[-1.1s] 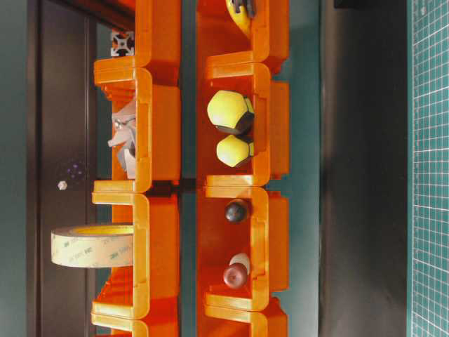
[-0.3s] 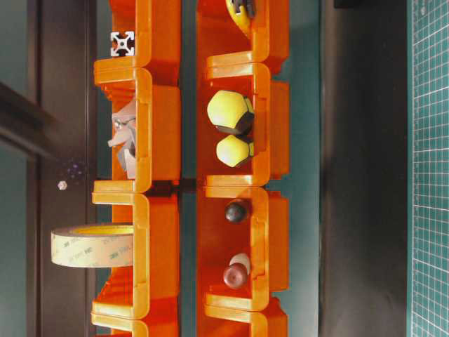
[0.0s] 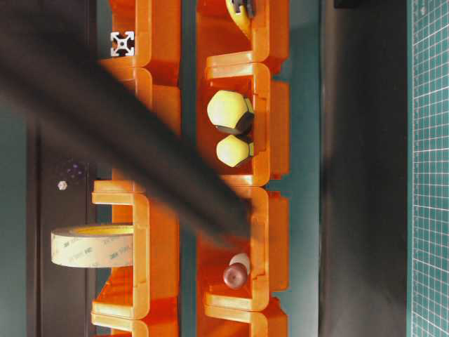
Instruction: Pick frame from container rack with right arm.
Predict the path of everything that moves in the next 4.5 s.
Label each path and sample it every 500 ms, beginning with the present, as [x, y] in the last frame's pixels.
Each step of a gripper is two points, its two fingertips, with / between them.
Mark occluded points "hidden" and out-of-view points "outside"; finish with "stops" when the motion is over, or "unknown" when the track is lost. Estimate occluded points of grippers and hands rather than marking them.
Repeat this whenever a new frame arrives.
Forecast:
black aluminum extrusion frame: [105, 116] [415, 173] [408, 202] [420, 180] [423, 178] [435, 154] [446, 130] hidden hidden hidden
right gripper: outside [377, 168]/[440, 126] [373, 195]/[418, 166] [388, 175]/[429, 147] [392, 179]/[431, 148] [403, 175]/[440, 130] [415, 170]/[448, 111] [448, 107]/[448, 46] [383, 70]/[431, 8] [290, 70]/[405, 8]

